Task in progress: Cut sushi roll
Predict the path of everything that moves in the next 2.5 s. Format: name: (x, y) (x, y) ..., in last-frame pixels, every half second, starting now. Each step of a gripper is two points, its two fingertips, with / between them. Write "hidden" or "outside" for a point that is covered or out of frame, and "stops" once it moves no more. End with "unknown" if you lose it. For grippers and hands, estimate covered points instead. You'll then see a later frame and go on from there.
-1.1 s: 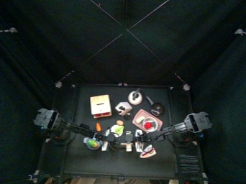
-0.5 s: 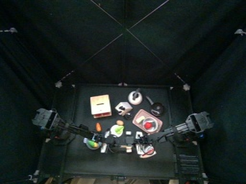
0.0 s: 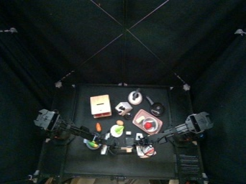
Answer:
robot's right gripper: (133, 147)/(133, 147) (133, 147)/(133, 147) (133, 147)/(133, 147) (133, 148)/(133, 148) (133, 149)/(133, 148) (133, 152)/(133, 152)

